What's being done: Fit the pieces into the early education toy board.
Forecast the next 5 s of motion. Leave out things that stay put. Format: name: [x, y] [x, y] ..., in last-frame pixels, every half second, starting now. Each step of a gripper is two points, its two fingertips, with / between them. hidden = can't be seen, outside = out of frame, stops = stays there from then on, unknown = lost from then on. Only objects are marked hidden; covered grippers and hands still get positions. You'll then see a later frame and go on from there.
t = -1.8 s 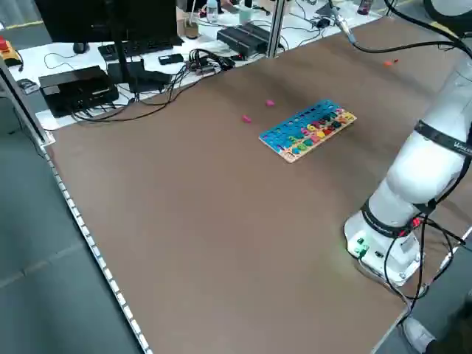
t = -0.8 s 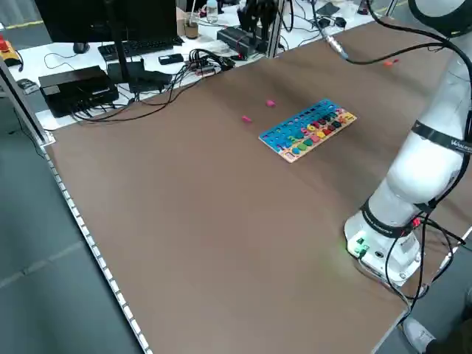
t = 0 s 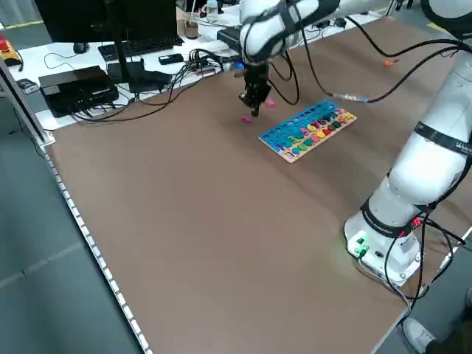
colorful number puzzle board: [308, 131] [308, 131] [308, 131] [308, 131] [308, 131] [308, 131] [312, 128] [316, 125] [328, 116] [339, 108] [348, 102]
left gripper: [253, 115]/[257, 115] [260, 127]/[263, 127] [266, 140]/[269, 139] [271, 150]/[274, 149] [270, 151]/[274, 150] [269, 153]/[273, 151] [275, 149]/[279, 148] [281, 145]/[285, 144] [295, 135]/[299, 134] [309, 126]/[312, 124] [318, 119]/[322, 118]
right gripper: [398, 10]/[409, 9] [392, 28]/[404, 27] [387, 45]/[399, 44] [382, 60]/[394, 59] [380, 62]/[392, 61] [378, 65]/[390, 64] [379, 64]/[391, 62] [381, 62]/[393, 61] [383, 64]/[394, 61] stops

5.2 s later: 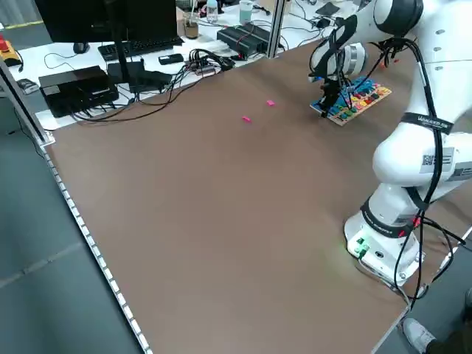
left gripper: [322, 117]/[326, 116] [300, 95]/[307, 94] [279, 74]/[288, 73] [258, 57]/[270, 55] [243, 58]/[258, 55] [227, 58]/[246, 55] [235, 82]/[251, 77] [241, 102]/[255, 95] [242, 105]/[256, 98] [243, 108]/[257, 102] [244, 112]/[257, 106]

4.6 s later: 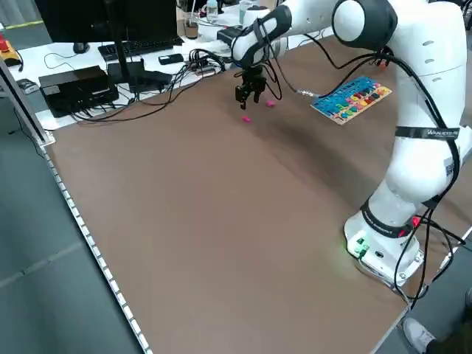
orange puzzle piece: [383, 64] [383, 63] [383, 63] [377, 65] [371, 67] [371, 73] [371, 80] [372, 87] stops
left gripper: [243, 109]/[257, 103] [244, 113]/[257, 107] [246, 117]/[257, 111] [245, 119]/[257, 113] [245, 121]/[256, 115] [245, 122]/[255, 116] [246, 122]/[254, 117] [246, 123]/[253, 118] stops
right gripper: [378, 65]/[387, 66] [379, 64]/[386, 65] [380, 63]/[386, 64] [374, 65]/[380, 66] [368, 67]/[374, 68] [368, 73]/[373, 74] [369, 80]/[374, 81] [369, 87]/[374, 88] stops

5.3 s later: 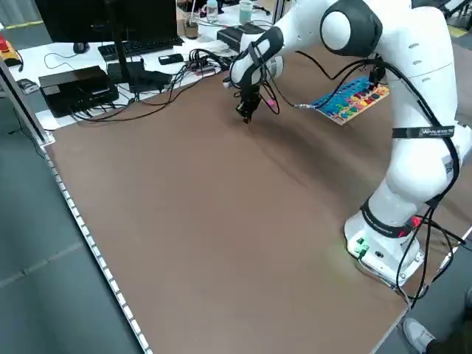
small pink puzzle piece: [248, 120] [246, 110] [264, 98] [281, 86] [315, 87] [330, 95] [338, 104] [334, 107] [333, 110] stops
left gripper: [246, 123]/[250, 120] [245, 112]/[249, 110] [262, 100]/[266, 98] [280, 87]/[283, 86] [313, 88]/[317, 87] [329, 97]/[333, 95] [337, 105]/[340, 104] [333, 109]/[336, 107] [332, 111]/[336, 110] stops
right gripper: [369, 89]/[373, 90] [368, 89]/[372, 90] [368, 89]/[372, 90] [368, 89]/[372, 90] [370, 89]/[376, 88] [372, 83]/[379, 81] [374, 73]/[382, 72] [378, 63]/[388, 61] [378, 65]/[389, 61] stops

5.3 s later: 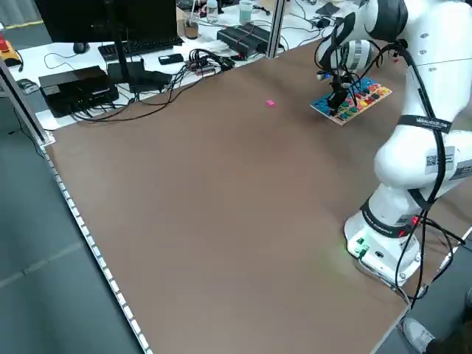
small red puzzle piece: [396, 60] [396, 60] [396, 60] [396, 60] [396, 60] [396, 60] hidden hidden hidden [368, 81] [368, 82]
right gripper: [378, 67]/[392, 60] [379, 67]/[393, 60] [379, 66]/[394, 60] [379, 66]/[395, 60] [378, 66]/[394, 60] [377, 66]/[393, 60] [377, 67]/[390, 60] [377, 67]/[387, 60] [373, 72]/[381, 68] [368, 79]/[374, 77] [367, 82]/[371, 81]

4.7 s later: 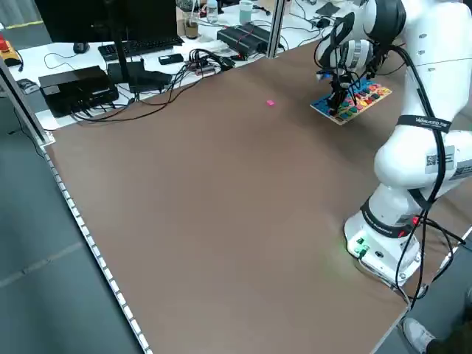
right gripper: [367, 81]/[371, 80] [367, 82]/[371, 81] [367, 83]/[371, 82] [367, 83]/[372, 83] [367, 83]/[372, 82] [367, 83]/[372, 82] [367, 81]/[372, 79] [366, 77]/[374, 75] [366, 74]/[375, 71] [367, 71]/[376, 67] [368, 68]/[378, 63]

